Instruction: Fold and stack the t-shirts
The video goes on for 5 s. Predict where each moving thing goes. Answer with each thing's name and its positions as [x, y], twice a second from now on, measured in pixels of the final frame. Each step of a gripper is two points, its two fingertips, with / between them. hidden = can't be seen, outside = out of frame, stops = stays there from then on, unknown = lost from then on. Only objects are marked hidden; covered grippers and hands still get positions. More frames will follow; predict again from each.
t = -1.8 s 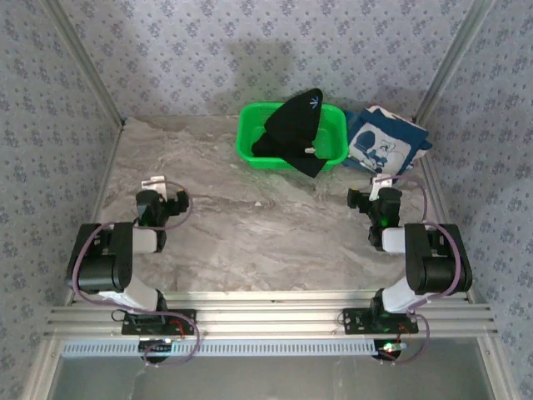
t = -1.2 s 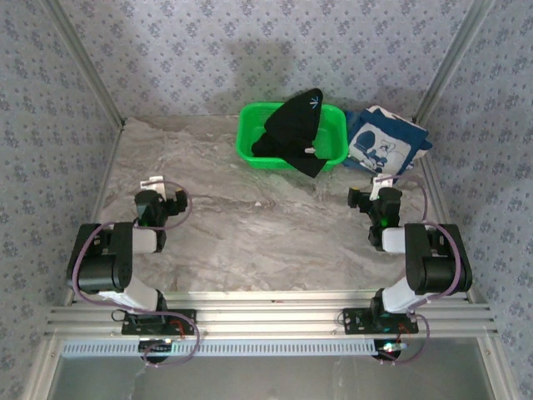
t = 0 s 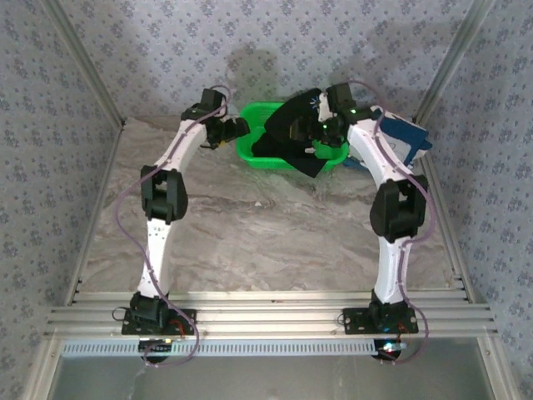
green plastic basket: [291, 135] [291, 136] [278, 158] [177, 152] [140, 152] stops
black t-shirt: [294, 134] [292, 132] [280, 154] [265, 81] [276, 142] [270, 183] [261, 204] [261, 204] [260, 202] [265, 188] [264, 169]
robot's left gripper: [224, 142]/[245, 132] [244, 153]/[245, 152] [232, 179]/[234, 177] [150, 185]/[151, 182] [135, 192]/[136, 189] [135, 199]/[141, 171] [182, 182]/[204, 163] [208, 234]/[229, 222] [204, 239]/[221, 225] [218, 196]/[218, 196] [197, 142]/[197, 142]
robot's right gripper: [296, 135]/[321, 140] [287, 139]/[313, 141] [284, 160]/[291, 160] [277, 55]/[279, 56] [275, 103]/[277, 104] [253, 166]/[273, 169] [312, 195]/[333, 202] [290, 230]/[304, 234] [289, 232]/[299, 235] [285, 195]/[286, 195] [294, 144]/[294, 144]

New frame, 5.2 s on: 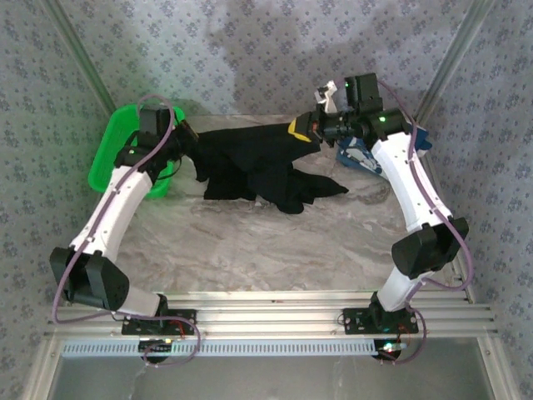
black t-shirt: [260, 165] [247, 163] [242, 195] [242, 203] [243, 205] [243, 204] [245, 191] [246, 178] [251, 182] [255, 191] [260, 199]
robot's left gripper: [191, 135]/[191, 135] [180, 128]/[180, 128] [175, 197]/[189, 182] [167, 245]/[180, 225] [185, 264]/[200, 245] [196, 244]/[212, 231] [209, 181]/[226, 168] [171, 218]/[187, 198] [166, 241]/[181, 220] [197, 247]/[215, 230] [244, 270]/[260, 256]
robot's right gripper: [291, 131]/[291, 131] [283, 117]/[283, 117] [246, 223]/[246, 223] [222, 248]/[222, 248] [230, 240]/[246, 253] [265, 222]/[279, 233] [254, 224]/[267, 230] [242, 202]/[254, 207] [249, 197]/[249, 198] [286, 237]/[287, 237] [291, 242]/[293, 244]

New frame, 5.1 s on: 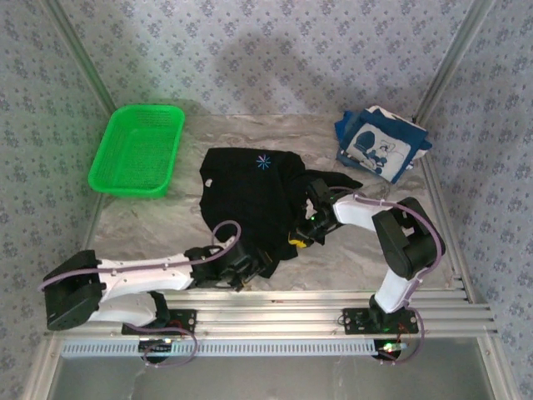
black t-shirt: [261, 201] [261, 201] [261, 201] [261, 201] [261, 201] [261, 201] [261, 201] [260, 197] [258, 197] [258, 193] [251, 187]
robot's left gripper: [250, 277]/[266, 262] [261, 280]/[273, 264] [267, 261]/[276, 248] [273, 272]/[282, 262] [270, 276]/[279, 266] [276, 274]/[286, 264] [276, 273]/[283, 268] [250, 247]/[250, 247] [201, 239]/[201, 239] [202, 216]/[202, 216] [188, 185]/[188, 185]
robot's right gripper: [291, 242]/[293, 244] [291, 242]/[293, 244] [290, 243]/[292, 244] [290, 243]/[292, 244] [290, 243]/[292, 244] [290, 243]/[292, 244] [289, 243]/[291, 244] [285, 239]/[299, 247] [314, 218]/[333, 228] [342, 200]/[358, 214] [334, 177]/[344, 188]

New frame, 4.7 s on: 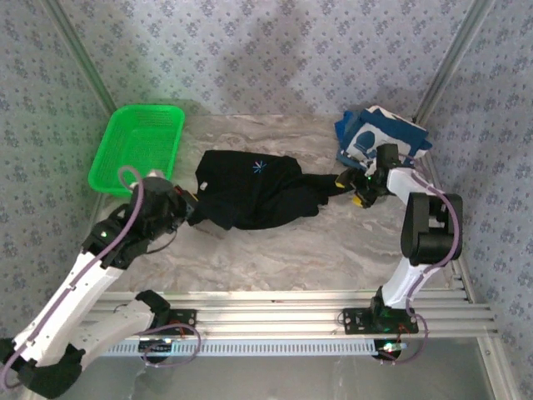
black t-shirt: [258, 190] [246, 186] [242, 176] [253, 173] [262, 187] [262, 189] [264, 191] [266, 192] [267, 194] [268, 184] [268, 166]
robot's left gripper: [192, 199]/[192, 199] [184, 171]/[184, 171] [173, 125]/[173, 125] [174, 101]/[174, 101] [177, 158]/[177, 158] [178, 159]/[178, 159] [178, 171]/[178, 171] [178, 178]/[178, 178] [176, 189]/[176, 189] [151, 154]/[151, 154] [120, 64]/[120, 64]
robot's right gripper: [338, 185]/[352, 199] [336, 180]/[341, 185] [350, 155]/[350, 155] [375, 128]/[375, 128] [329, 162]/[339, 172] [295, 226]/[305, 228] [285, 222]/[298, 226] [281, 224]/[294, 225] [292, 224]/[292, 224] [341, 158]/[341, 159] [415, 97]/[416, 97]

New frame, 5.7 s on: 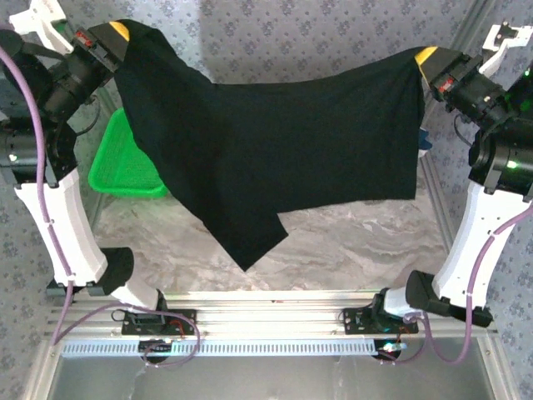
black t-shirt: [268, 142] [263, 166] [259, 190] [256, 207] [262, 198] [268, 189] [256, 175] [243, 161] [238, 155] [261, 179] [280, 198]
robot's left gripper: [121, 29]/[121, 29] [71, 29]/[71, 29] [76, 31]/[76, 31] [170, 106]/[170, 106] [188, 132]/[188, 132] [161, 101]/[161, 101] [78, 38]/[78, 38] [13, 12]/[13, 12] [106, 23]/[106, 23] [181, 101]/[181, 101] [203, 124]/[203, 124]
robot's right gripper: [421, 54]/[421, 55] [403, 83]/[403, 84] [397, 101]/[397, 102] [366, 145]/[366, 145] [358, 157]/[358, 157] [374, 136]/[375, 136] [408, 89]/[408, 90] [430, 56]/[430, 57] [408, 83]/[408, 83] [372, 136]/[372, 136] [370, 145]/[370, 145]

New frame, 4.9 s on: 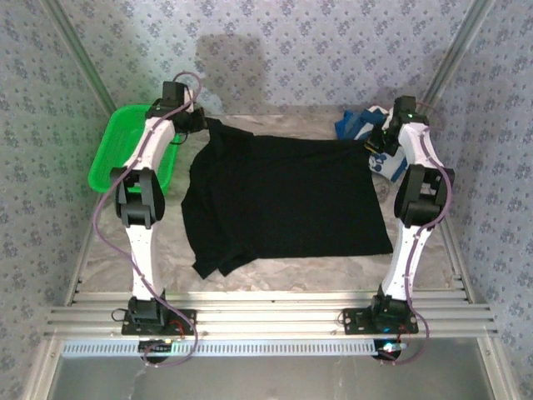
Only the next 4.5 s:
black t-shirt: [280, 198] [280, 201] [280, 204] [280, 208] [281, 211] stops
robot's left gripper: [202, 123]/[202, 123] [198, 136]/[198, 136] [197, 171]/[197, 171] [198, 192]/[198, 192] [200, 199]/[200, 199] [199, 193]/[199, 193] [197, 181]/[197, 181] [211, 208]/[211, 208] [197, 228]/[209, 221] [182, 189]/[198, 175]
robot's right gripper: [369, 147]/[370, 147] [372, 148]/[372, 149] [376, 166]/[376, 166] [374, 183]/[375, 183] [372, 186]/[372, 186] [372, 187]/[373, 188] [372, 187]/[372, 187] [372, 189]/[372, 189] [370, 190]/[377, 192] [368, 167]/[386, 176]

